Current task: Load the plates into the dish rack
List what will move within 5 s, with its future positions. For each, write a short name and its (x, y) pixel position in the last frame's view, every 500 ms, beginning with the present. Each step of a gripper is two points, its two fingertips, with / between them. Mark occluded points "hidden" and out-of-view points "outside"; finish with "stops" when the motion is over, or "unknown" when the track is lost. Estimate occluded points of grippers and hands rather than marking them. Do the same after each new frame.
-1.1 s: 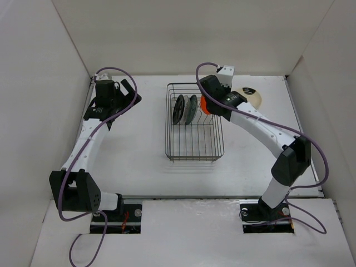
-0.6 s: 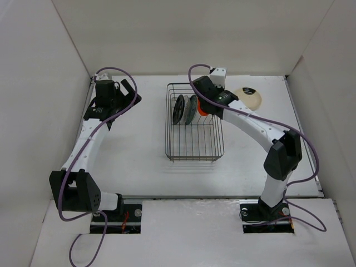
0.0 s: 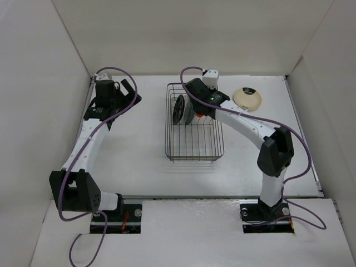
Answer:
orange plate: (200, 104) (199, 113) (199, 113) (199, 112) (198, 112) stops
cream plate with dark patch: (247, 98) (247, 98) (247, 98) (247, 98) (247, 98) (247, 98) (245, 98) (243, 98) (230, 92) (219, 91) hidden
robot's right gripper: (212, 100)/(212, 100) (206, 100)/(216, 101) (243, 86)/(257, 92) (234, 95)/(246, 101) (245, 109)/(253, 118) (250, 103)/(256, 112) (252, 106)/(252, 106) (254, 106)/(254, 106) (245, 85)/(245, 85) (231, 93)/(231, 93) (226, 99)/(226, 99)

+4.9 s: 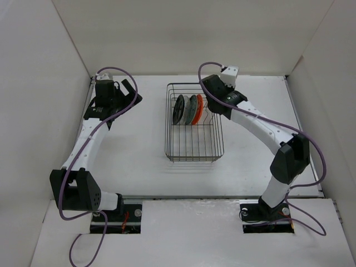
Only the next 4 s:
robot's left gripper: (125, 108)/(141, 97) (125, 108)/(141, 97) (125, 108)/(141, 97) (125, 108)/(141, 97) (125, 108)/(141, 97) (125, 108)/(141, 97) (124, 108)/(140, 97) (102, 104)/(120, 91) (89, 110)/(108, 94)
robot's right gripper: (227, 97)/(227, 97) (221, 102)/(221, 102) (213, 106)/(221, 107) (215, 102)/(224, 103) (215, 101)/(224, 103) (209, 100)/(217, 101) (208, 97)/(220, 98) (248, 93)/(271, 95) (268, 109)/(292, 115)

